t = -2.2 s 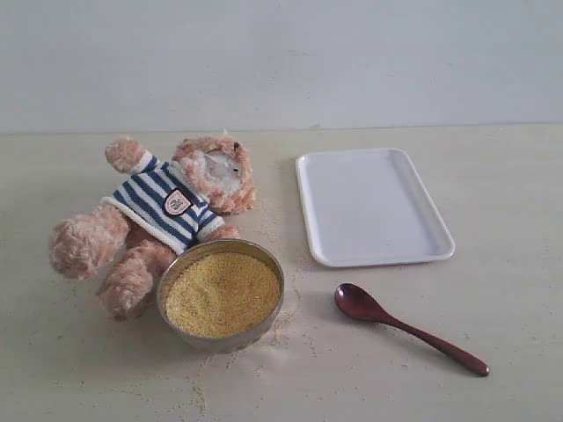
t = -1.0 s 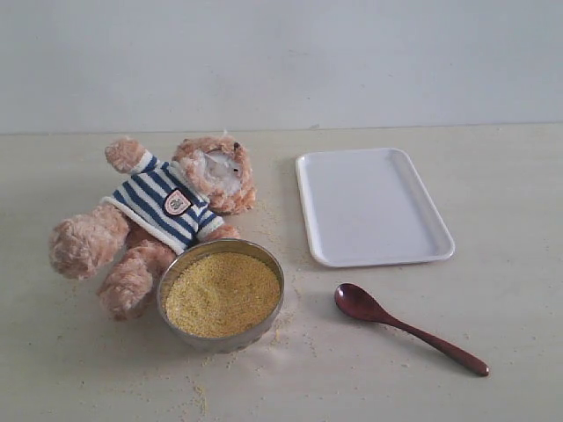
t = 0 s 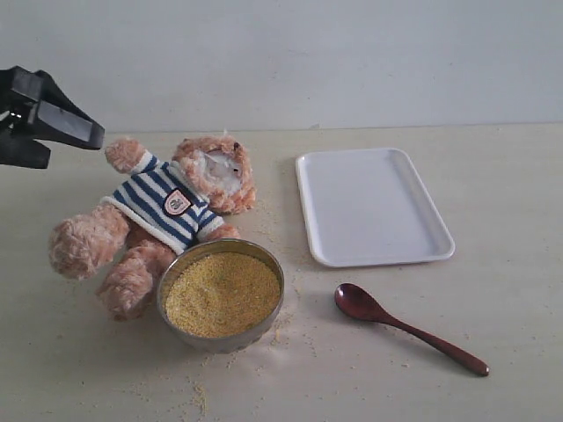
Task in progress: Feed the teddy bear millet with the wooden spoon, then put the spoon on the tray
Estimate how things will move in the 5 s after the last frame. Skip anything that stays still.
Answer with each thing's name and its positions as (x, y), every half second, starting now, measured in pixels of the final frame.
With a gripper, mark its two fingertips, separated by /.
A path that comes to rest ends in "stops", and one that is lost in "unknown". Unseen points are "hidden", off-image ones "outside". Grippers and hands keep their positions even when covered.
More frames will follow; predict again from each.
teddy bear in striped sweater: (153, 220) (153, 220) (153, 220) (145, 213) (134, 203) (96, 238) (59, 273) (54, 288) (55, 294) (56, 298) (57, 291)
robot's left gripper: (64, 160)/(115, 142) (98, 171)/(140, 169) (128, 194)/(170, 191) (147, 212)/(187, 212) (140, 206)/(159, 202) (40, 174)/(57, 166) (6, 281)/(24, 271) (3, 312)/(22, 301) (11, 317)/(26, 301) (28, 328)/(40, 309) (30, 326)/(41, 306)

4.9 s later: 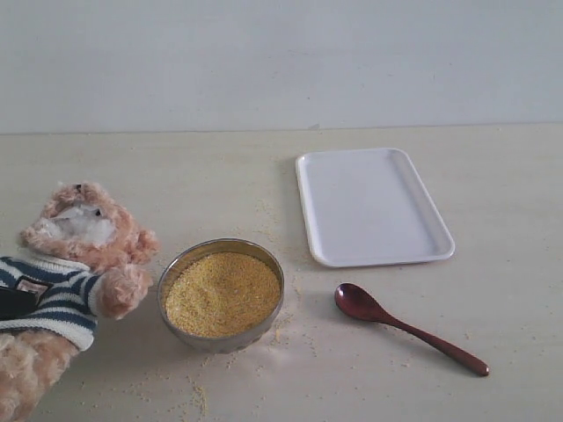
robot's right gripper: outside outside outside outside outside outside (508, 272)/(545, 226) (473, 314)/(507, 275) (433, 360)/(471, 311) (417, 363)/(452, 324) (425, 345)/(446, 333)

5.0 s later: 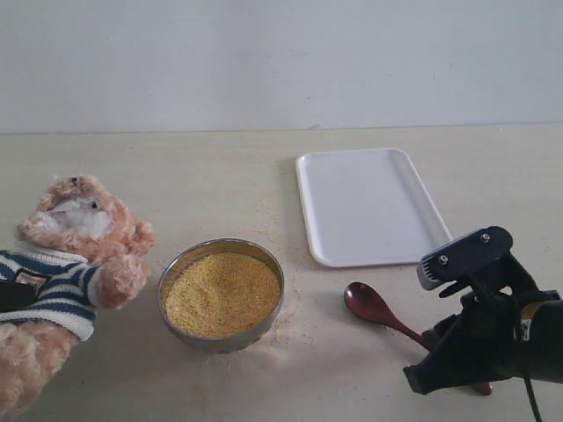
dark wooden spoon: (411, 334) (411, 334) (411, 334) (411, 334) (411, 334) (412, 298) (413, 261) (371, 258) (330, 255) hidden hidden
robot's right gripper: (425, 345)/(446, 333) (420, 358)/(460, 321) (428, 367)/(460, 330) (429, 373)/(460, 337) (437, 396)/(468, 362) (448, 385)/(459, 374) (451, 316)/(463, 304) (436, 297)/(441, 276) (414, 266)/(414, 244) (396, 247)/(393, 226) (368, 254)/(364, 234)

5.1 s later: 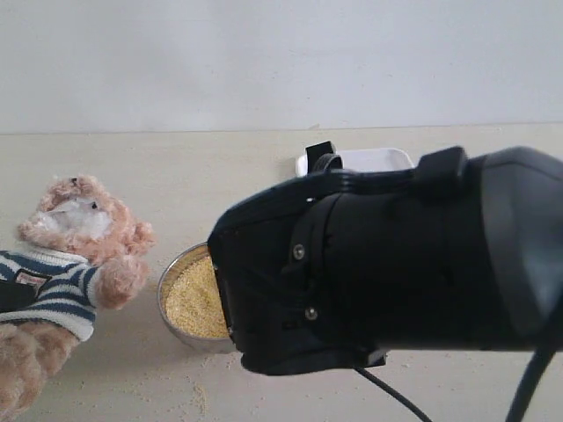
dark wooden spoon: hidden hidden hidden hidden hidden hidden hidden (283, 301) (277, 289) (226, 223) (159, 218)
robot's right gripper: (360, 257)/(355, 237) (328, 247)/(323, 229) (326, 257)/(321, 240) (330, 275)/(324, 257) (323, 298)/(320, 280) (320, 304)/(320, 285) (325, 313)/(326, 294) (336, 319)/(342, 301) (332, 327)/(339, 309) (268, 233)/(276, 217) (183, 226)/(192, 209)

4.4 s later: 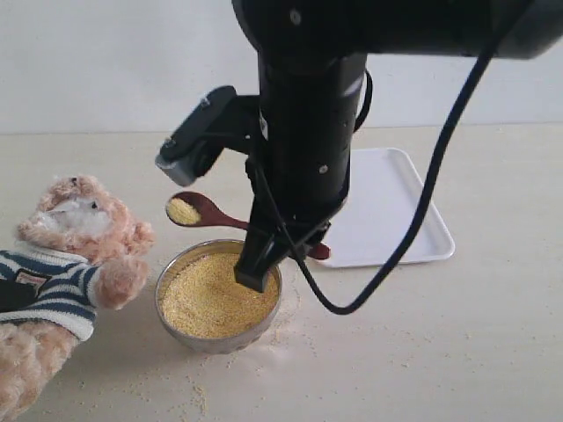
dark wooden spoon: (239, 224) (172, 219) (121, 214) (130, 212) (118, 215) hidden hidden (121, 199) (113, 188) hidden hidden
robot's right gripper: (291, 259)/(300, 243) (193, 222)/(203, 205) (185, 242)/(192, 226) (194, 237)/(198, 220) (178, 222)/(179, 204) (177, 200)/(177, 181) (169, 206)/(169, 187) (184, 213)/(182, 194) (176, 203)/(174, 185) (198, 207)/(203, 187) (333, 239)/(333, 220)

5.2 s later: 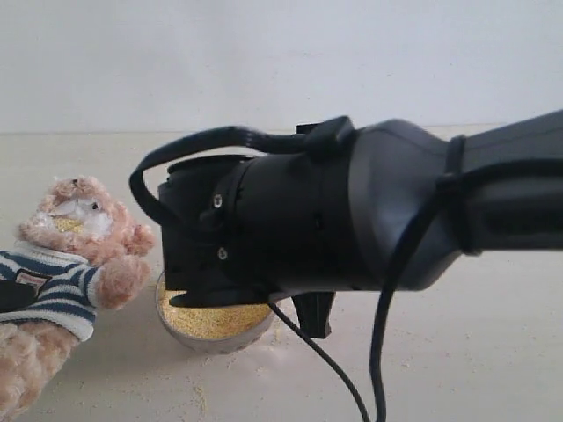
dark wooden spoon: hidden hidden hidden hidden (268, 292) (265, 286) (268, 286) (275, 293) (276, 291) (282, 289) (284, 292)
robot's right gripper: (335, 241)/(335, 223) (331, 263)/(329, 245) (329, 273)/(326, 255) (328, 297)/(326, 279) (326, 310)/(327, 291) (313, 314)/(317, 295) (308, 305)/(316, 288) (323, 348)/(333, 332) (323, 338)/(333, 322) (328, 335)/(338, 319) (327, 338)/(338, 323)

